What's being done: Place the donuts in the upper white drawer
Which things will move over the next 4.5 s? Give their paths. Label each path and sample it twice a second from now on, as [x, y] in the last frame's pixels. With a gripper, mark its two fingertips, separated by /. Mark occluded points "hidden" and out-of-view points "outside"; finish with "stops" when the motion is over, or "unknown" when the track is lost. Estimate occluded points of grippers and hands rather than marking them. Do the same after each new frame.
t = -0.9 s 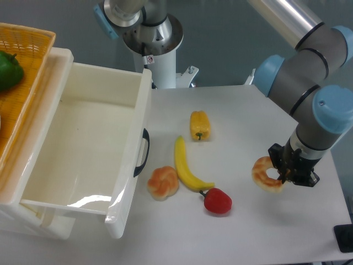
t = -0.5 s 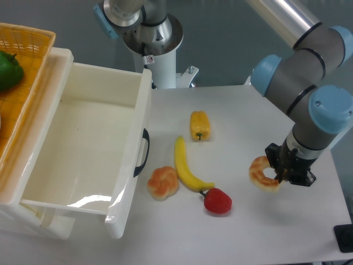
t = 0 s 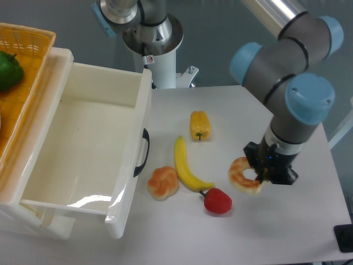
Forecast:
ring-shaped donut: [245, 176] [204, 165] [155, 148] [110, 141] [90, 130] [82, 124] [92, 152] [97, 174] stops
gripper: [262, 180]/[261, 179] [220, 168]/[220, 168] [170, 148]/[170, 148] [122, 147]/[121, 147] [114, 148]/[87, 127] [123, 149]/[91, 125] [130, 150]/[98, 128] [137, 150]/[104, 128] [206, 154]/[172, 136] [262, 173]/[230, 155]

